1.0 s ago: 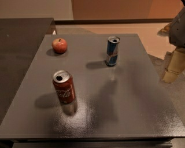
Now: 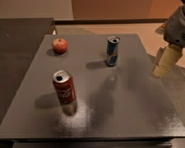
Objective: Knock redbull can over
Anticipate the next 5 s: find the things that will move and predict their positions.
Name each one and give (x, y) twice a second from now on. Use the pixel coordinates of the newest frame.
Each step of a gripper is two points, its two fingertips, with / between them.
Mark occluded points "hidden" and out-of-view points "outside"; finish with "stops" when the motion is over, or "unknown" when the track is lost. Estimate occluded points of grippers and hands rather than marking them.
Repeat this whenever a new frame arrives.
blue and silver Red Bull can: (113, 51) (113, 51) (113, 51) (113, 51) (113, 51) (112, 51) (112, 51) (114, 50) (118, 48) (121, 51) (121, 55)
robot gripper: (153, 77)/(156, 32) (138, 73)/(146, 33) (122, 71)/(133, 36) (115, 66)/(125, 37) (108, 62)/(118, 38) (107, 58)/(113, 43) (108, 54)/(112, 45) (111, 52)/(113, 44) (115, 50)/(117, 42) (119, 53)/(119, 45) (119, 58)/(119, 50)

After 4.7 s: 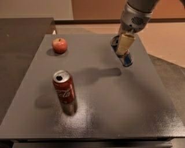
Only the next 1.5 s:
blue and silver Red Bull can: (122, 51) (120, 57) (118, 62) (115, 66)
robot gripper: (120, 54)/(120, 46) (118, 60)/(119, 52) (117, 65)/(117, 56) (117, 70)/(115, 61)

